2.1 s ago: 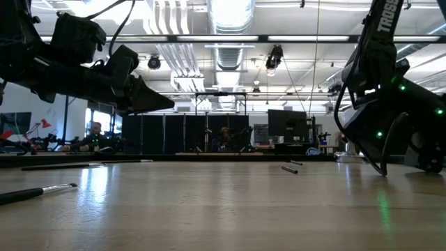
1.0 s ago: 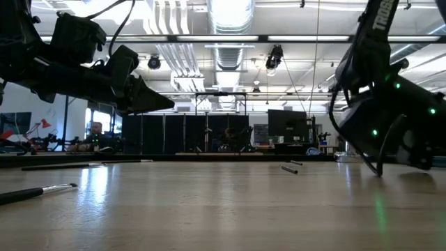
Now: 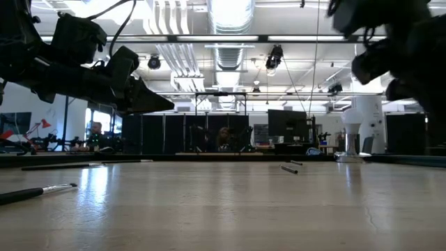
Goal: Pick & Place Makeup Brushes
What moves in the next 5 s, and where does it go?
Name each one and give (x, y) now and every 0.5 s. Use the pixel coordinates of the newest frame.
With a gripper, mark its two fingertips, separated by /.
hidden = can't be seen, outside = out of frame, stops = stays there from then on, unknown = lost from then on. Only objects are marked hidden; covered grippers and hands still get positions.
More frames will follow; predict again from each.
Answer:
robot's left gripper: (172, 106)/(172, 106) (173, 104)/(173, 104) (173, 104)/(173, 104) (173, 105)/(173, 105) (180, 97)/(181, 95) (181, 97)/(182, 94) (181, 98)/(182, 95) (180, 100)/(181, 97) (179, 105)/(180, 102) stops
robot's right gripper: (445, 123)/(444, 124) outside outside (418, 164)/(418, 164) (343, 98)/(343, 98) outside outside outside outside outside outside

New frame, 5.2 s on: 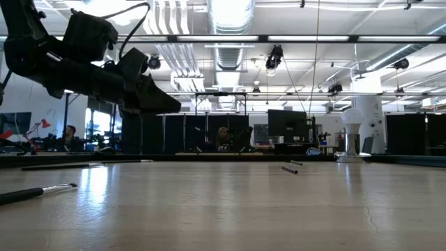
black makeup brush: (63, 167) (63, 167) (63, 167) (64, 167) (66, 167) (84, 165) (141, 137) (159, 98) (167, 76) (169, 70) hidden
robot's left gripper: (178, 108)/(179, 105) (169, 131)/(171, 129) (114, 141)/(114, 141) (101, 150)/(107, 150) (93, 166)/(98, 166) (105, 166)/(105, 166) (156, 118)/(156, 118) (172, 73)/(172, 73) (175, 45)/(175, 45) (176, 40)/(176, 40) (176, 39)/(176, 37)
robot's right gripper: outside (283, 33)/(283, 33) (273, 48)/(273, 49) (266, 42)/(266, 42) (266, 41)/(266, 41) (266, 42)/(266, 42) (253, 64)/(253, 64) (203, 72)/(205, 79) (178, 53)/(182, 63) (172, 45)/(173, 49) (177, 42)/(177, 42)

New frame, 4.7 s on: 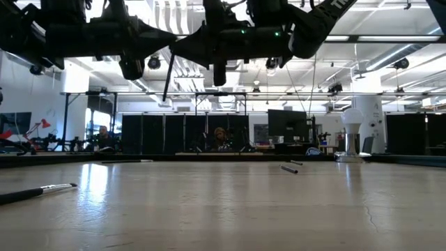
robot's left gripper: (176, 38)/(176, 38) (176, 42)/(175, 36) (176, 50)/(175, 43) (175, 57)/(175, 51) (174, 58)/(174, 52) (173, 60)/(172, 53) (173, 66)/(173, 60) (187, 67)/(186, 67) (191, 84)/(191, 84) (190, 91)/(190, 91) (189, 92)/(189, 92)
robot's right gripper: (172, 46)/(172, 47) (191, 25)/(191, 26) outside outside outside outside outside (343, 25)/(343, 25) (270, 100)/(270, 100) (277, 152)/(284, 155) (273, 165)/(280, 166)

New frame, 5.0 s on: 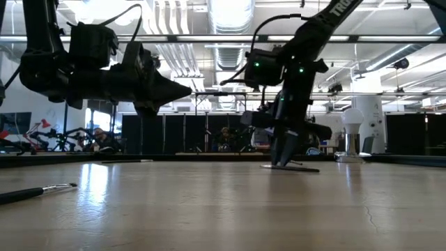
black makeup brush: (290, 168) (288, 169) (287, 169) (284, 156) (290, 104) (356, 34) hidden hidden hidden hidden hidden
robot's left gripper: (189, 92)/(189, 92) (189, 92)/(189, 92) (183, 101)/(183, 101) (177, 109)/(177, 109) (172, 108)/(172, 108) (172, 108)/(172, 108) (173, 109)/(173, 109) (176, 108)/(176, 108) (175, 112)/(175, 112) (175, 113)/(175, 113) (178, 119)/(178, 119)
robot's right gripper: (273, 165)/(280, 166) (252, 149)/(258, 150) (247, 172)/(253, 172) (247, 169)/(247, 169) (246, 109)/(246, 109) (297, 26)/(297, 26) outside outside outside outside outside

